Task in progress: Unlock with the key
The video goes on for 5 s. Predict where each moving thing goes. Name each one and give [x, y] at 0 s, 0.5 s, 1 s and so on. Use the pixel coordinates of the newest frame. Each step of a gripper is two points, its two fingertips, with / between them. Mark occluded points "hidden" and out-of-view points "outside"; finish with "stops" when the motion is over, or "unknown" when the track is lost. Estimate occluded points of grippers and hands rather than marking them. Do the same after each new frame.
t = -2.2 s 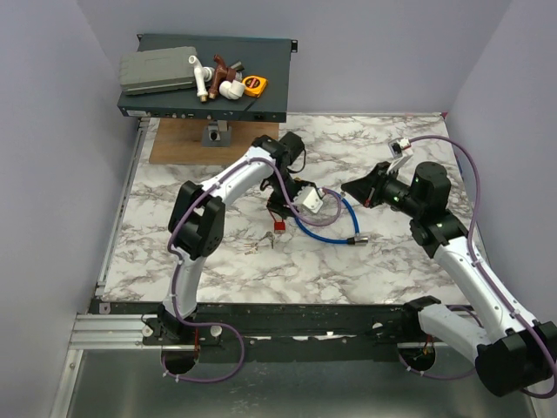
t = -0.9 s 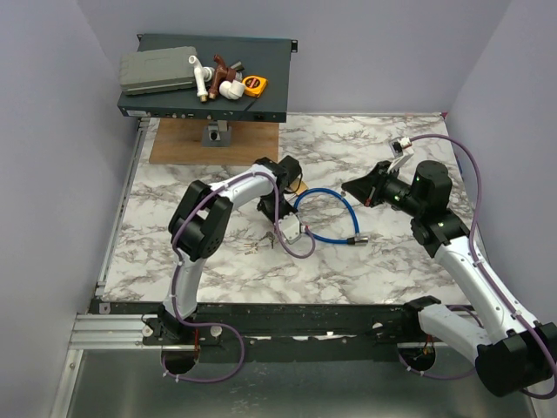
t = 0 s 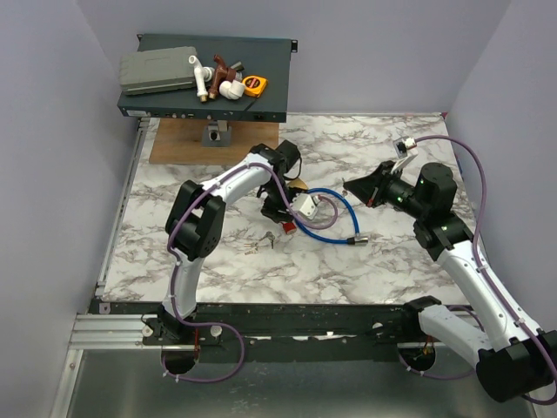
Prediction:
red cable padlock: [283, 219] [280, 216] [280, 215] [280, 217] [280, 220] [292, 240] [292, 241] [291, 239] [285, 238] [302, 201] [272, 212]
small silver key with ring: [345, 188] [345, 188] [346, 188] [347, 189] [350, 188] [354, 192] [355, 192] [355, 193] [358, 190] [357, 182] [347, 178]
robot's left gripper: [287, 209]/[278, 223] [298, 220]/[284, 232] [293, 223]/[281, 230] [294, 228]/[283, 233] [292, 234]/[284, 237] [313, 249]/[292, 262] [315, 245]/[293, 261] [310, 247]/[298, 256] [301, 249]/[297, 254] [288, 204]/[284, 213] [275, 224]/[272, 232]
robot's right gripper: [346, 182]/[346, 182] [346, 182]/[346, 182] [347, 183]/[347, 183] [349, 183]/[349, 183] [352, 182]/[352, 182] [357, 186]/[357, 186] [358, 186]/[358, 186] [358, 187]/[358, 187] [359, 184]/[360, 184] [360, 175]/[360, 175] [350, 171]/[350, 171]

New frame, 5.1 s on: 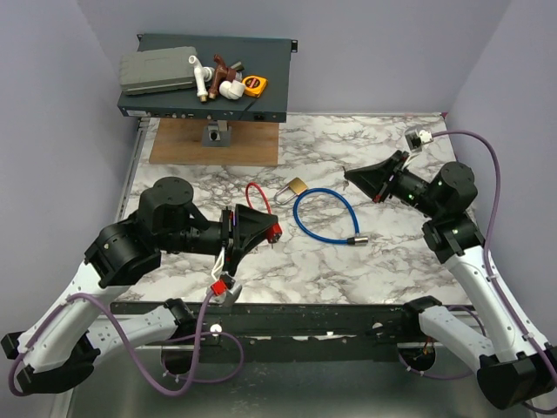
red cable padlock: [265, 214] [270, 211] [273, 211] [271, 218] [257, 241] [249, 266] [252, 278] [255, 277] [259, 279] stops
small silver key with ring: [345, 178] [340, 179] [339, 179] [332, 182] [318, 203] [306, 239] [296, 268] hidden hidden hidden hidden
robot's left gripper: [277, 223]/[273, 232] [280, 221]/[278, 229] [282, 217]/[281, 226] [284, 227]/[282, 239] [273, 240]/[269, 249] [268, 263]/[264, 270] [269, 273]/[266, 279] [273, 273]/[270, 278] [279, 274]/[277, 278] stops
robot's right gripper: [347, 172]/[347, 172] [342, 173]/[342, 173] [340, 173]/[340, 173] [338, 175]/[338, 174] [316, 197]/[316, 197] [315, 231]/[315, 231] [294, 260]/[294, 260] [297, 265]/[297, 265] [297, 269]/[297, 269] [295, 273]/[295, 273] [294, 273]/[294, 273]

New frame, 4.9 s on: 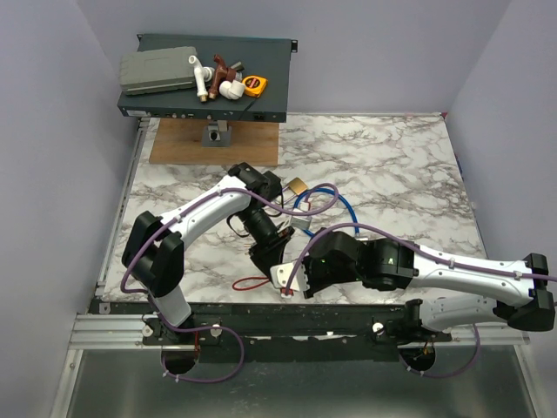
red cable padlock: [259, 280] [259, 281] [258, 282] [257, 281] [256, 279] [255, 277] [256, 276] [256, 276] [257, 274] [259, 273] [266, 266]
robot's left gripper: [280, 278]/[278, 282] [280, 279]/[278, 283] [279, 280]/[277, 285] [278, 281]/[276, 285] [277, 281]/[275, 285] [275, 277]/[273, 281] [277, 275]/[274, 280] [277, 273]/[274, 279] [277, 273]/[275, 278] [280, 271]/[277, 277] [286, 265]/[284, 269]

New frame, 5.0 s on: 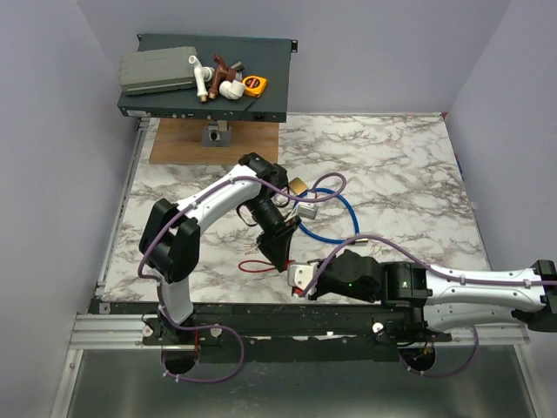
red cable padlock: [266, 266] [268, 262] [269, 259] [271, 257] [271, 259] [270, 261] [267, 263] [270, 263] [271, 256] [266, 248] [267, 245]
robot's left gripper: [286, 265]/[284, 269] [286, 257]/[284, 261] [285, 258]/[283, 262] [288, 256]/[284, 262] [290, 261]/[286, 267] [289, 261]/[285, 268] [286, 262]/[281, 269] [285, 227]/[273, 255] [263, 201]/[264, 241] [277, 220]/[276, 255] [284, 234]/[281, 256]
robot's right gripper: [295, 266]/[295, 266] [300, 264]/[300, 263] [299, 262]/[305, 239] [295, 274]/[295, 249] [293, 272]/[292, 248] [291, 263]/[290, 253] [287, 265]/[286, 258] [291, 267]/[290, 260] [288, 253]/[288, 246] [280, 247]/[281, 240] [280, 247]/[281, 240]

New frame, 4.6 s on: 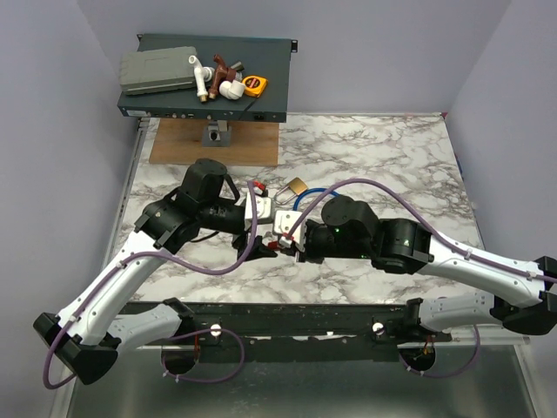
red cable padlock: [265, 246] [267, 245] [268, 243] [266, 236] [264, 230] [258, 224] stops
small silver key with ring: hidden hidden hidden hidden hidden [269, 203] [260, 196] [262, 198] stops
robot's left gripper: [280, 221]/[278, 254] [283, 241]/[282, 251] [285, 244]/[284, 251] [287, 239]/[286, 246] [289, 221]/[289, 227] [266, 210]/[266, 216] [262, 204]/[263, 209] [265, 207]/[265, 213] stops
robot's right gripper: [280, 249]/[281, 242] [280, 246]/[281, 240] [279, 251]/[282, 231] [283, 247]/[288, 215] [301, 218]/[312, 189] [283, 148]/[297, 123] [283, 166]/[283, 147] [277, 180]/[275, 169] [262, 191]/[261, 184] [260, 190]/[259, 188] [258, 190]/[258, 190]

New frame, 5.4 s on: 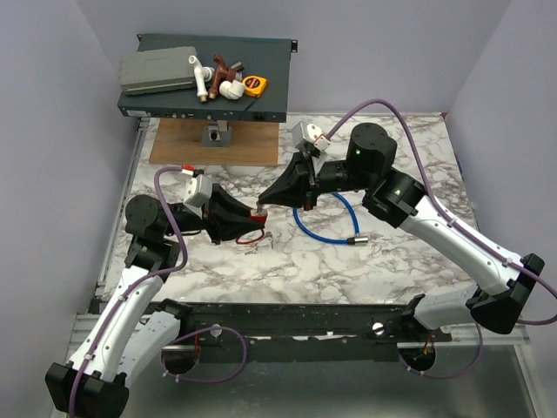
small silver key with ring: [259, 207] [260, 216] [261, 219] stops
robot's left gripper: [265, 216]/[265, 223] [264, 223]/[265, 229] stops
robot's right gripper: [259, 197]/[259, 197] [261, 206]/[261, 206] [261, 208]/[261, 208] [260, 211]/[260, 211] [261, 214]/[263, 200] [273, 211]/[277, 183] [268, 216]/[268, 196] [266, 226]/[263, 208] [262, 220]/[261, 218] [266, 220]/[266, 215] [267, 220]/[266, 200]

